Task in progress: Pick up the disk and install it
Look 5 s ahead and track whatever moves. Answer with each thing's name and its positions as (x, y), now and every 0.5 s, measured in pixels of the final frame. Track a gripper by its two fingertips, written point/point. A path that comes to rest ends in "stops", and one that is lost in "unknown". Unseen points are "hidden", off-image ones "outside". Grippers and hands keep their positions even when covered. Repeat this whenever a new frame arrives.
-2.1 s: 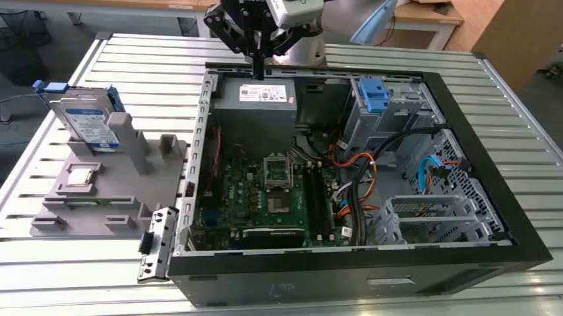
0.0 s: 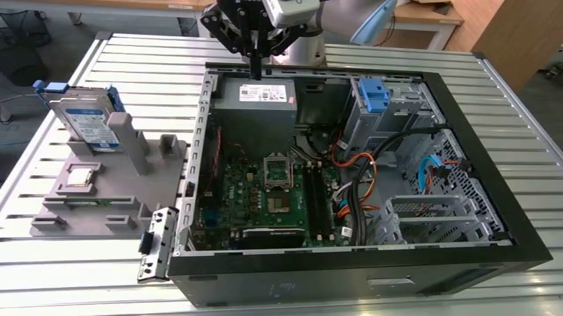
gripper: (257, 77)/(257, 76) (257, 76)/(257, 76) (255, 76)/(254, 76) (250, 76)/(250, 76) (246, 76)/(246, 76) (246, 76)/(246, 76) (245, 76)/(245, 76) (244, 76)/(243, 76) (240, 76)/(240, 76) (236, 76)/(236, 76) (233, 76)/(233, 76)

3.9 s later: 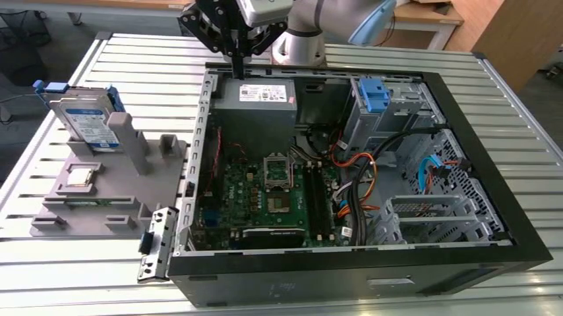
gripper: (241, 76)/(241, 76) (237, 76)/(237, 76) (234, 76)/(233, 76) (230, 76)/(229, 76) (227, 76)/(227, 76) (227, 76)/(226, 76) (226, 76)/(225, 76) (223, 76)/(223, 76) (219, 75)/(218, 75) (214, 75)/(213, 75) (209, 75)/(208, 75)

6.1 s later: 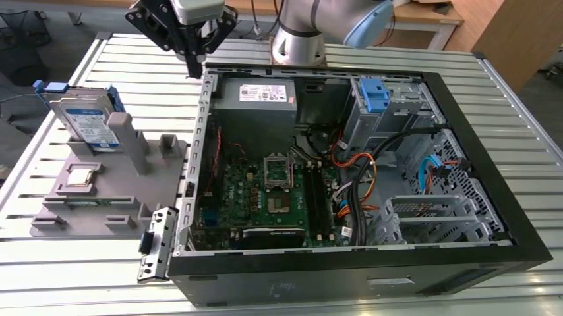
gripper: (198, 75)/(197, 75) (196, 75)/(196, 75) (195, 75)/(194, 75) (194, 75)/(193, 75) (193, 75)/(193, 75) (190, 75)/(189, 75) (186, 75)/(185, 75) (181, 76)/(180, 76) (176, 77)/(176, 77) (172, 78)/(172, 78) (168, 79)/(168, 78)

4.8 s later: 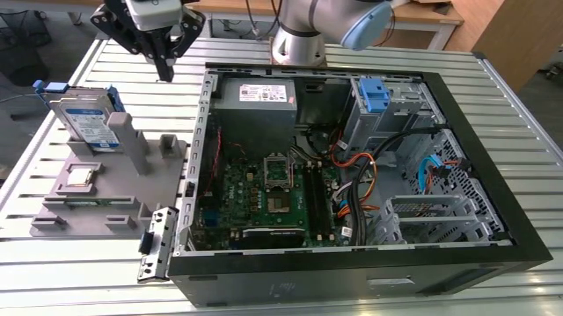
gripper: (170, 78)/(169, 78) (166, 79)/(165, 79) (162, 80)/(162, 80) (159, 81)/(158, 81) (155, 81)/(154, 81) (148, 82)/(147, 82) (139, 82)/(139, 82) (131, 83)/(131, 83) (121, 83)/(120, 83) stops

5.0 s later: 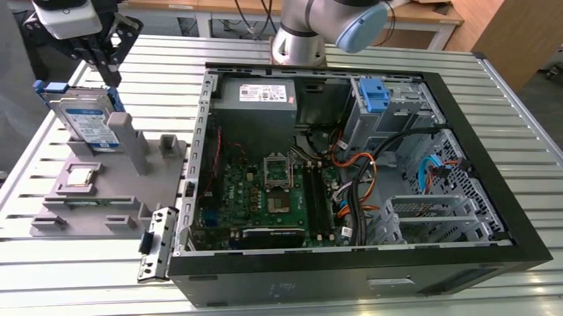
gripper: (116, 84)/(116, 84) (116, 84)/(116, 84) (116, 84)/(116, 84) (114, 83)/(114, 83) (111, 83)/(111, 83) (110, 84)/(109, 84) (104, 84)/(103, 84) (97, 82)/(97, 82) (91, 81)/(91, 81) (86, 79)/(86, 79) (82, 79)/(81, 79)

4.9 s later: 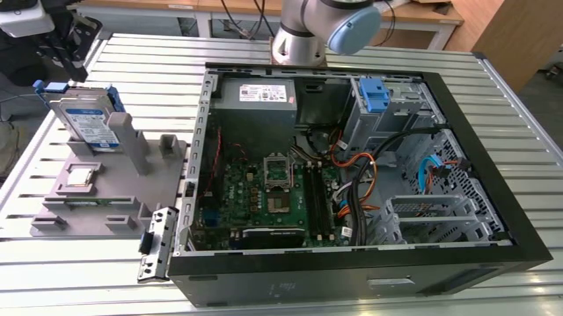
gripper: (83, 79)/(82, 79) (78, 80)/(78, 80) (75, 81)/(75, 81) (74, 83)/(74, 83) stops

